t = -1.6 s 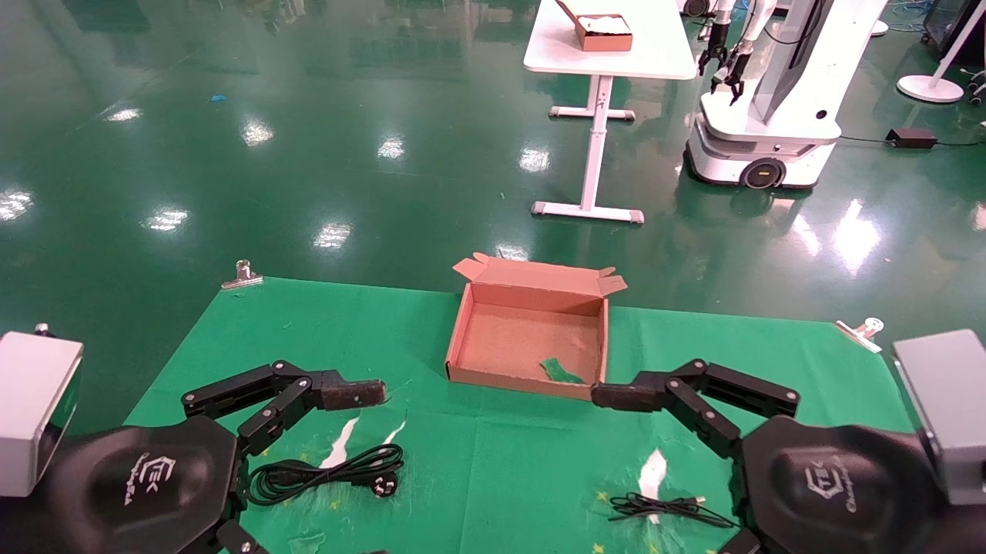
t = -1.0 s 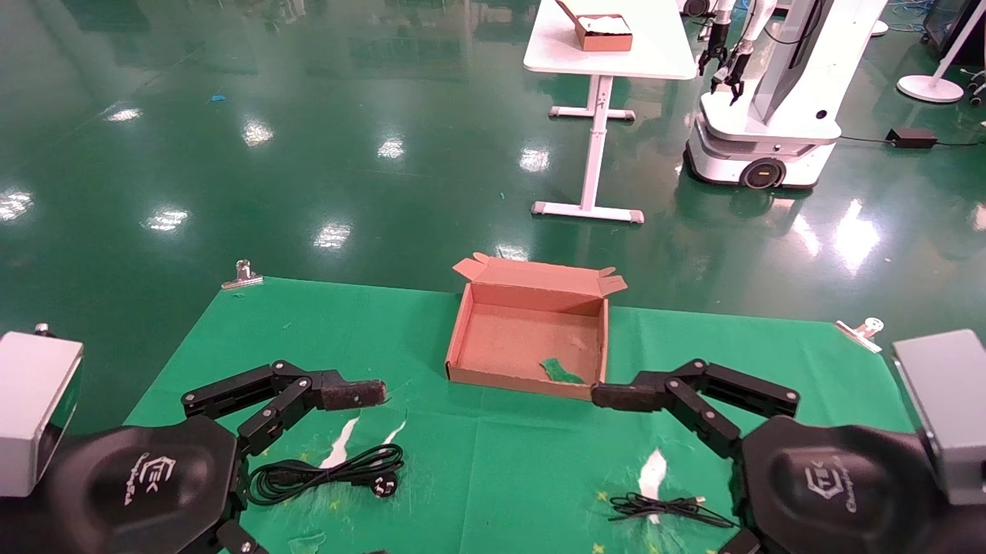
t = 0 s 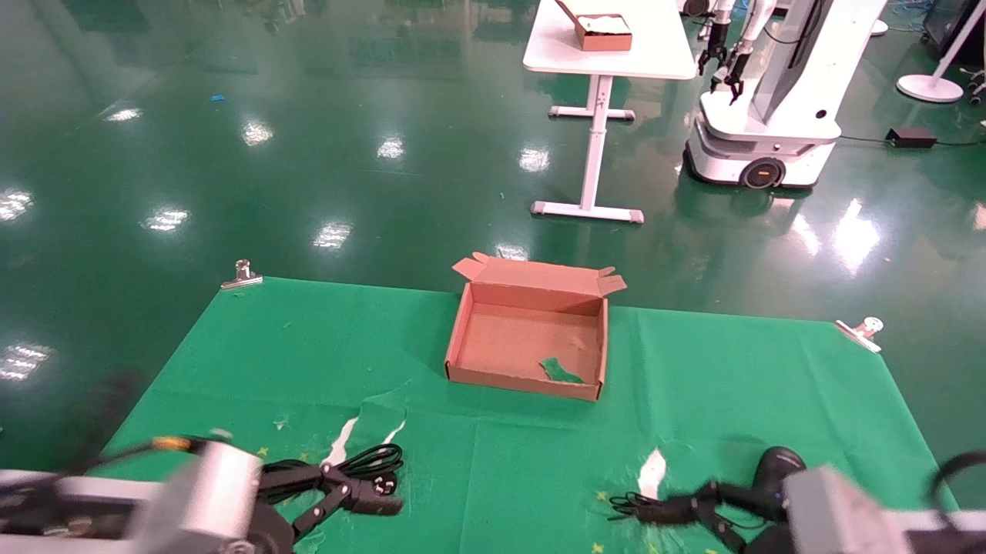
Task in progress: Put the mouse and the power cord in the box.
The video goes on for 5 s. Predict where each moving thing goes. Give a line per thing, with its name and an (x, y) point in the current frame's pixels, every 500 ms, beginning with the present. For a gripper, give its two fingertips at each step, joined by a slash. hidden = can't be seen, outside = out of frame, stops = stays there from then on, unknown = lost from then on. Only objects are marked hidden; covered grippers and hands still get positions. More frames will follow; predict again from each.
robot's left gripper: outside/(364, 527) outside/(336, 501) (337, 533)/(333, 468) (336, 498)/(328, 439) (334, 493)/(326, 435) (334, 494)/(325, 436) (334, 494)/(325, 436) (334, 494)/(325, 436) (334, 494)/(325, 436) (334, 492)/(326, 437) (335, 486)/(329, 444)
robot's right gripper: outside/(644, 515) outside outside/(677, 537) outside/(684, 534) outside/(697, 528) (720, 542)/(726, 468) (690, 530)/(687, 463) (674, 518)/(673, 456) (664, 520)/(663, 459) (664, 518)/(663, 460) (661, 511)/(661, 468)

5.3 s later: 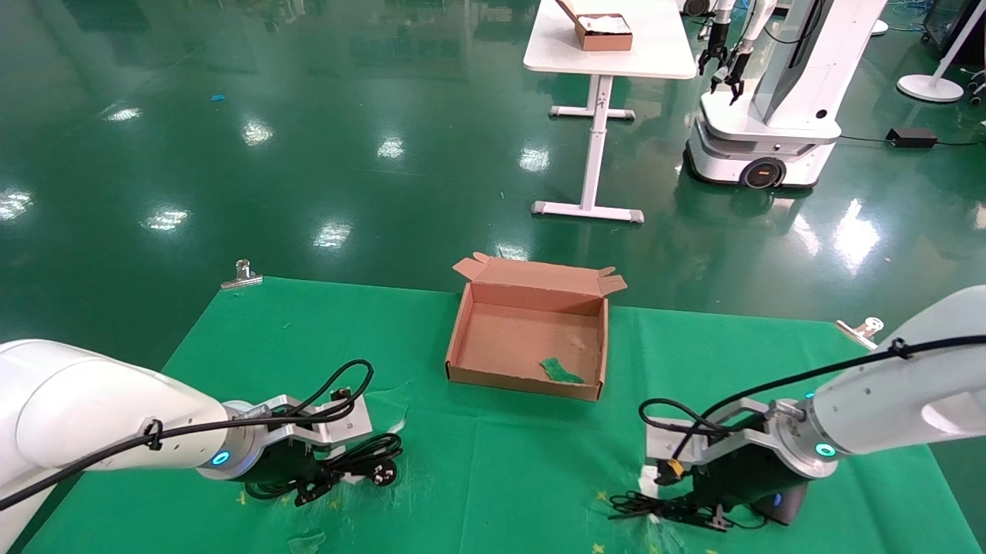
black coiled power cord: (325, 468) (324, 463) (324, 464) (328, 450) (340, 381) (417, 327) (523, 290) (529, 305) (521, 356) stops
black wired mouse: (775, 486) (775, 486) (775, 486) (770, 475) (739, 419) (714, 379) (774, 357) (752, 366) (723, 351) (662, 346) (581, 367)
robot's left gripper: (335, 478)/(331, 452) (334, 470)/(333, 460) (334, 469)/(333, 461) (341, 458)/(339, 450) (341, 392)/(339, 385) (432, 323)/(430, 315) (506, 297)/(504, 289) (517, 302)/(515, 292) (416, 264)/(405, 243) (323, 265)/(295, 229) (325, 270)/(290, 225)
robot's right gripper: (660, 503)/(659, 476) (659, 494)/(659, 486) (658, 492)/(658, 487) (659, 454)/(659, 450) (689, 340)/(690, 336) (713, 290)/(715, 285) (760, 265)/(761, 261) (759, 262)/(760, 258) (712, 253)/(714, 248) (632, 253)/(633, 248) (513, 272)/(514, 267)

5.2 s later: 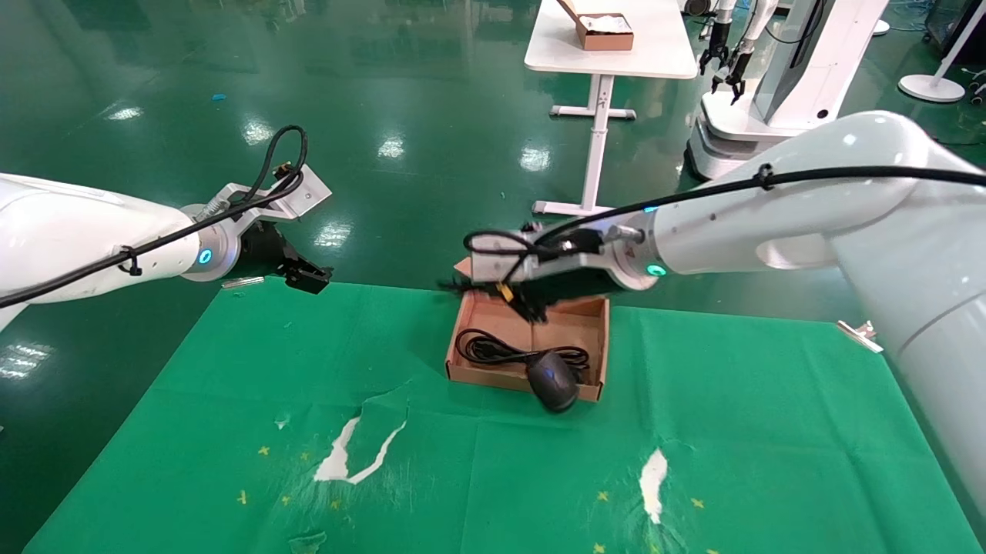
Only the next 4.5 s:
black wired mouse: (549, 376) (508, 328) (552, 331) stops
robot's left gripper: (325, 270)/(290, 225) (325, 270)/(290, 225) (324, 270)/(289, 225) (325, 271)/(289, 226) (325, 271)/(289, 226) (332, 286)/(297, 242) (379, 367)/(345, 327) (422, 422)/(392, 377) (432, 458)/(409, 391) (383, 533)/(378, 407)
robot's right gripper: (487, 264)/(487, 259) (477, 262)/(477, 258) (554, 302)/(554, 298) (549, 305)/(550, 292) (530, 340)/(537, 305) (511, 375)/(532, 322) (521, 393)/(549, 327) (564, 452)/(585, 355) (601, 530)/(609, 397) (602, 531)/(609, 398)

